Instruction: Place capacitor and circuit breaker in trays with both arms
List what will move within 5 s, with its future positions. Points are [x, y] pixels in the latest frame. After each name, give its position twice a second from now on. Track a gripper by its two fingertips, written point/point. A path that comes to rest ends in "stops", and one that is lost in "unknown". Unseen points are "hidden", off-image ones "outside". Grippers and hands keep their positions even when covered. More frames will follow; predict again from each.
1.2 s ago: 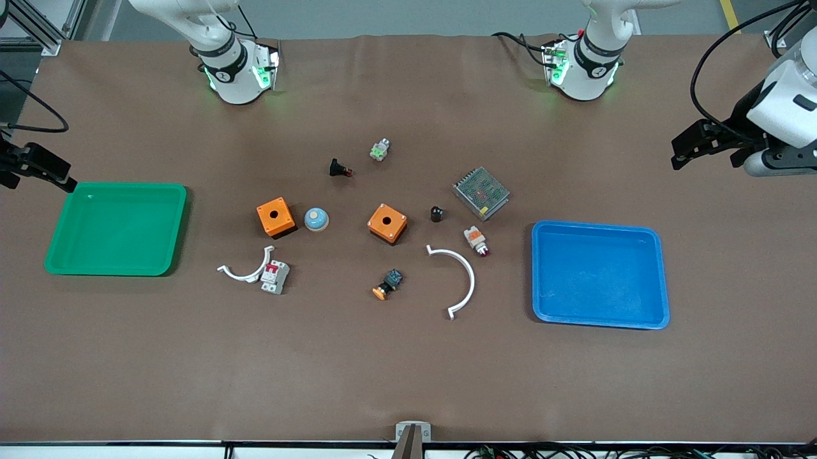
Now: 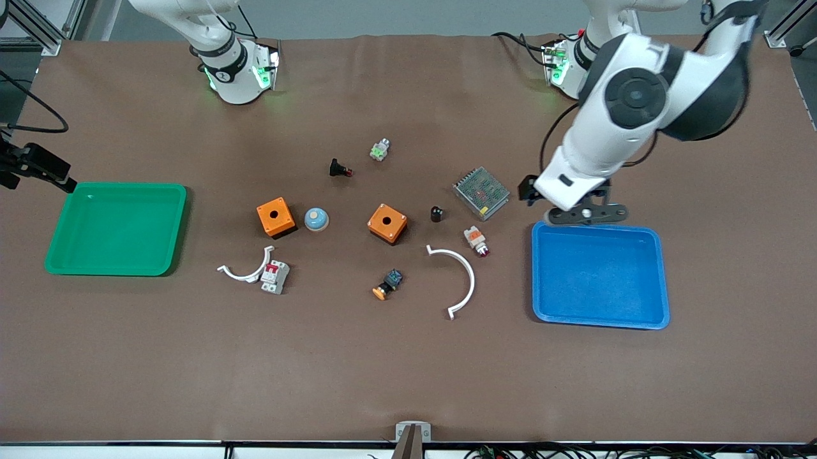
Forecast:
small black capacitor: [437, 214] [437, 214] [437, 214] hidden hidden hidden [513, 246] [572, 267] [585, 269] stops
white and red circuit breaker: [274, 277] [274, 277] [274, 277] [274, 277] [274, 277] [253, 276] [214, 275] [136, 249] [133, 229] stops
robot's left gripper: [532, 202]/[576, 200] [469, 208]/[505, 200] [432, 213]/[456, 202] [428, 219]/[446, 208] [429, 216]/[441, 208] [439, 225]/[449, 218] [518, 248]/[529, 240] [574, 266]/[584, 259] [585, 269]/[595, 263] stops
robot's right gripper: [19, 184]/[71, 188] [44, 213]/[93, 217] [114, 253]/[159, 254] [203, 276]/[236, 283] [241, 275]/[271, 285] [263, 272]/[283, 278] [213, 273]/[227, 275] [129, 250]/[143, 247] [124, 228]/[137, 224] [74, 239]/[107, 226] [60, 220]/[100, 216]

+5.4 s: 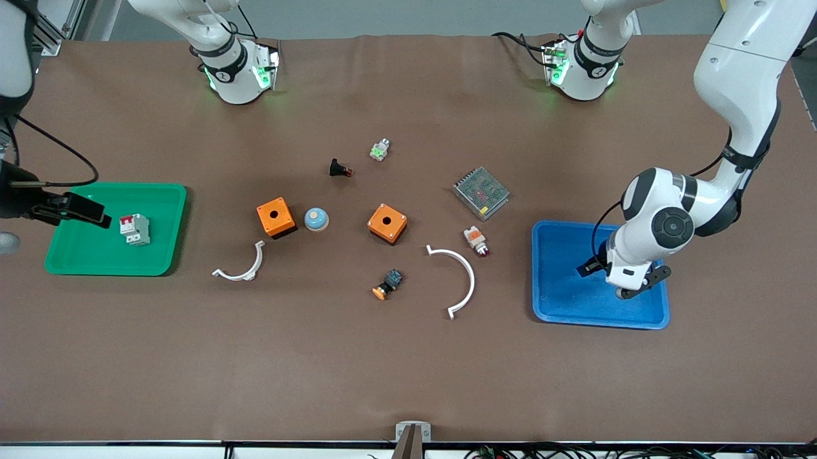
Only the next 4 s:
robot's left gripper: [585, 271]/[606, 258] [601, 275]/[635, 259] [659, 265]/[707, 255] [694, 208]/[750, 203] [698, 162]/[755, 158] [689, 151]/[745, 149] [676, 148]/[733, 147] stops
robot's right gripper: [62, 220]/[107, 223] [74, 219]/[122, 223] [74, 215]/[123, 214] [75, 212]/[124, 210] [75, 212]/[123, 210] [71, 211]/[118, 210] stops

